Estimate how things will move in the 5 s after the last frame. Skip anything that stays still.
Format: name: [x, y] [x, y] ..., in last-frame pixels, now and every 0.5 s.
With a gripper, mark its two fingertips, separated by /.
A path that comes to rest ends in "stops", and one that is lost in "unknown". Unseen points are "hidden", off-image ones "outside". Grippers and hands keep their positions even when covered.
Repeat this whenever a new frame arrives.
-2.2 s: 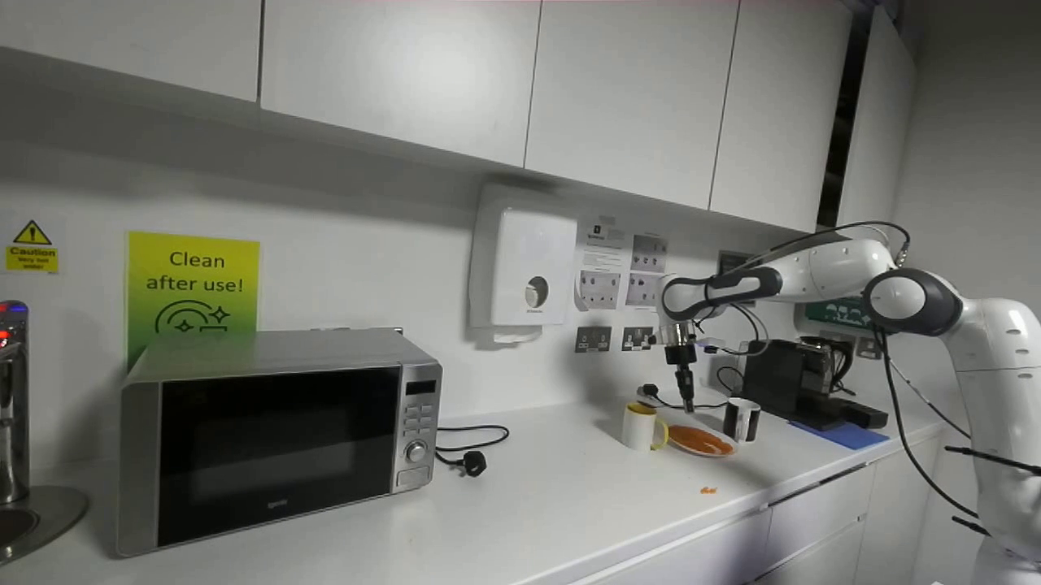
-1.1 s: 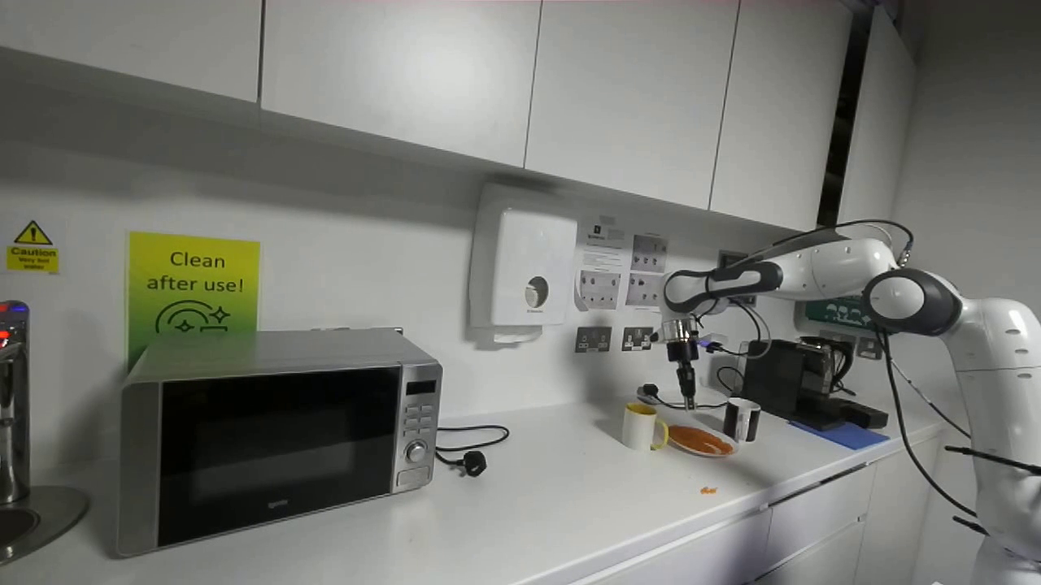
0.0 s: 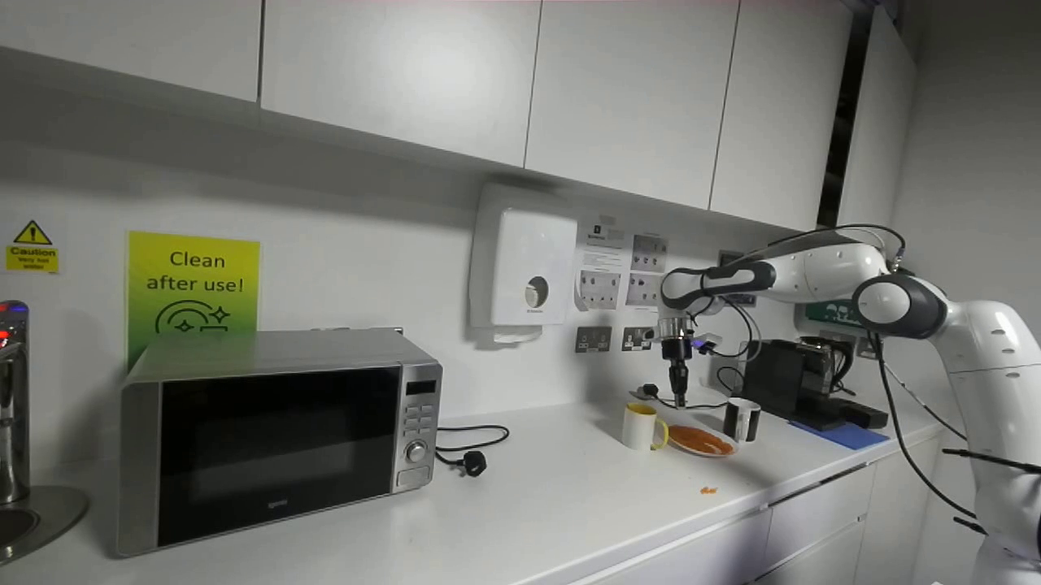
metal spoon: [656, 398] [665, 391] [674, 384] [700, 388] [721, 410] [720, 430] [715, 442] [713, 445] stops
gripper: [680, 410]/[681, 410] [679, 403]/[680, 403] [695, 394]/[696, 395] [725, 390]/[727, 391] [750, 415]/[751, 416] [751, 439]/[751, 439] [741, 454]/[740, 454] [740, 456]/[739, 455] [734, 455]/[734, 455] stops

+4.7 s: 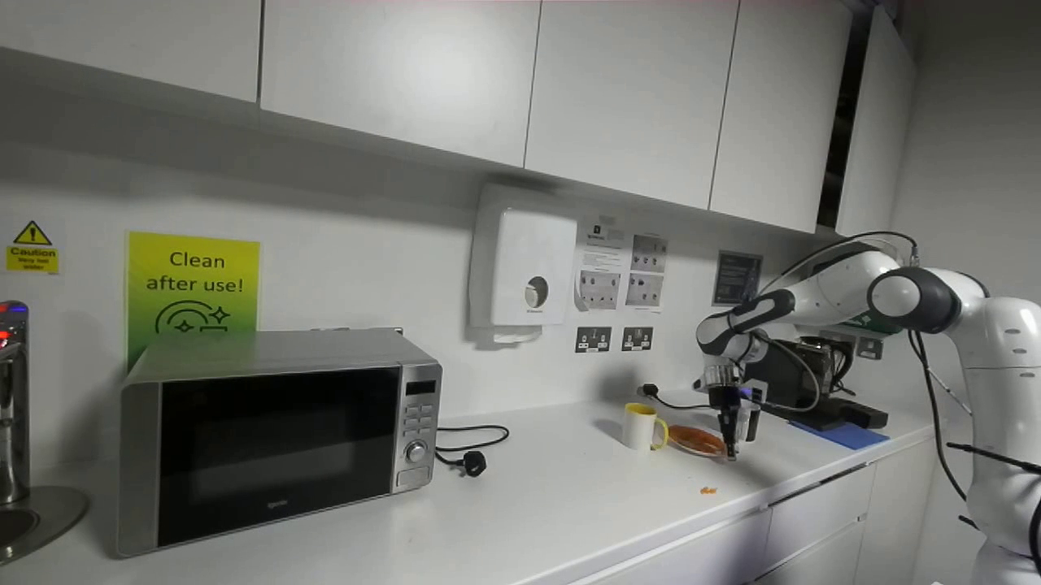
metal spoon: [708, 450] [708, 450] [710, 449] [713, 447] [719, 446] [720, 442] [717, 437] [717, 428] [720, 416] [727, 409] [736, 407]
gripper: [732, 461]/[732, 460] [733, 462]/[733, 461] [736, 460]/[736, 459] [740, 455]/[739, 455] [745, 452]/[744, 452] [750, 445]/[749, 446] [746, 436]/[745, 437] [746, 430]/[744, 432] [746, 416]/[745, 419] [751, 410]/[749, 413] [759, 408]/[758, 410]

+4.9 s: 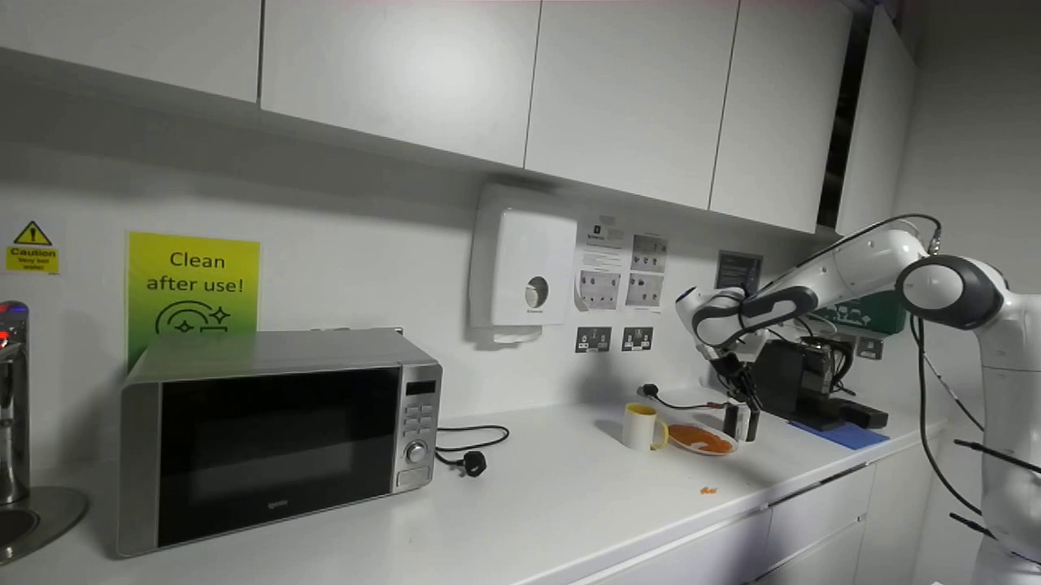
metal spoon: [734, 408] [741, 403] [754, 399] [766, 397] [768, 394] [763, 394] [761, 397] [763, 402] [761, 407] stops
gripper: [758, 408]/[757, 411] [764, 404]/[763, 407] [778, 400]/[777, 403] [792, 401]/[790, 403] [794, 397]/[791, 400] [787, 396]/[785, 399] [782, 400]/[781, 402] [792, 406]/[790, 408] [786, 416]/[784, 418] stops

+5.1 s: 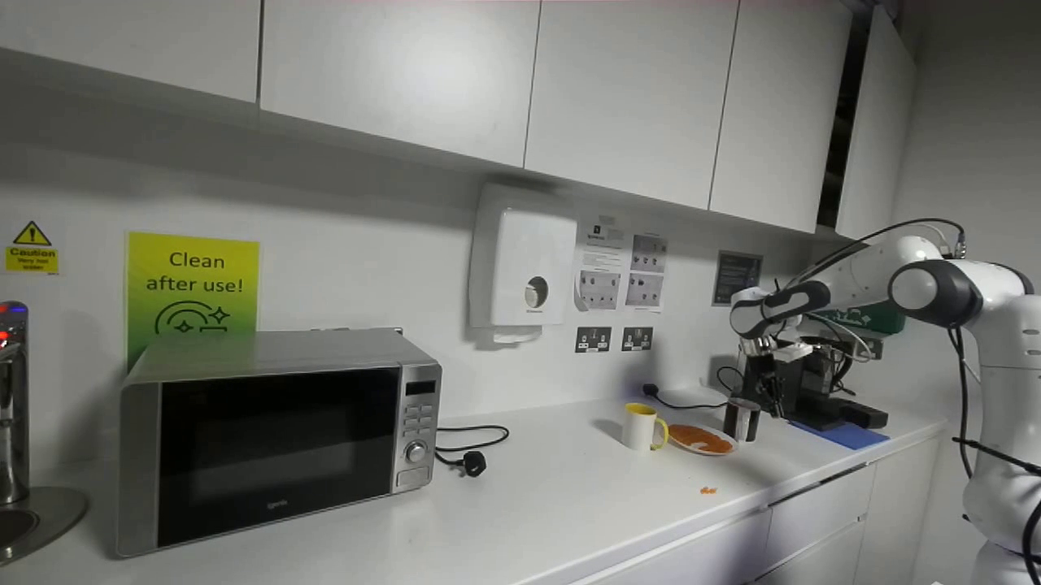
metal spoon: [756, 408] [755, 409] [752, 409] [751, 409] [750, 408] [751, 406] [751, 405] [751, 394] [740, 379] [723, 395] [719, 413]
gripper: [779, 417]/[777, 418] [777, 418]/[775, 419] [770, 417]/[768, 417] [766, 415]/[764, 414] [767, 413]/[765, 413] [767, 412]/[766, 412] [770, 412]/[768, 411] [776, 401]/[775, 400] [767, 386]/[766, 386] [746, 401]/[745, 402] [737, 430]/[736, 431]

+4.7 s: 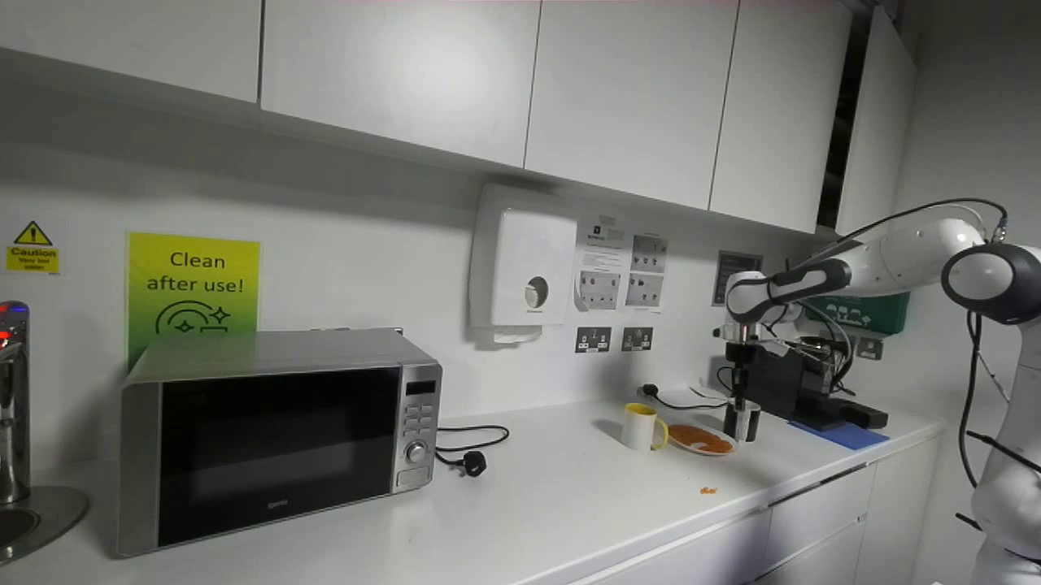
metal spoon: [717, 400] [719, 419] [721, 439] [722, 447] stops
gripper: [740, 410]/[740, 411] [739, 438]/[738, 439] [746, 455]/[744, 456] [748, 457]/[746, 458] [746, 455]/[744, 455] [741, 449]/[739, 450] [740, 446]/[733, 449] [743, 428]/[730, 434] [756, 391]/[738, 397] [778, 373]/[758, 381] [768, 373]/[751, 379]

